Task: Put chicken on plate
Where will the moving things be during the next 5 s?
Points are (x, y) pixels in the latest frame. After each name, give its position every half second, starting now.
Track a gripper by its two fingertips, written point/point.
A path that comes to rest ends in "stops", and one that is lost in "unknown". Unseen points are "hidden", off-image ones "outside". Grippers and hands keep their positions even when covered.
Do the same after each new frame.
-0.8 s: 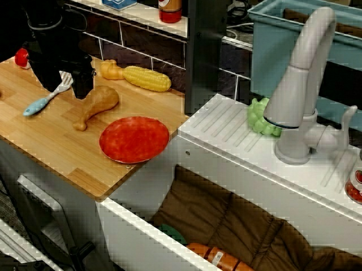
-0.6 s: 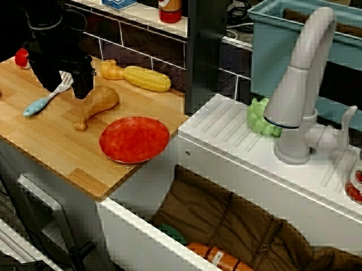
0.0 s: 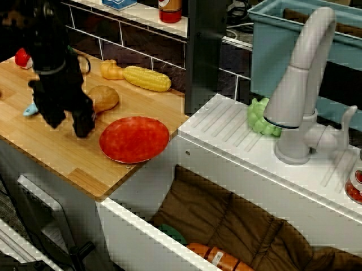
brown toy chicken drumstick: (98, 104) (100, 104) (106, 100) (112, 97) (118, 94) (109, 85) (100, 76) (92, 83) (86, 104) (89, 117) (103, 132)
black robot gripper: (55, 126)/(83, 136) (60, 125)/(87, 135) (71, 120)/(95, 129) (83, 115)/(103, 123) (94, 110)/(111, 116) (85, 104)/(103, 110) (76, 97)/(94, 104) (66, 103)/(83, 110) (58, 123)/(72, 130) (60, 136)/(73, 145) (70, 141)/(80, 151)

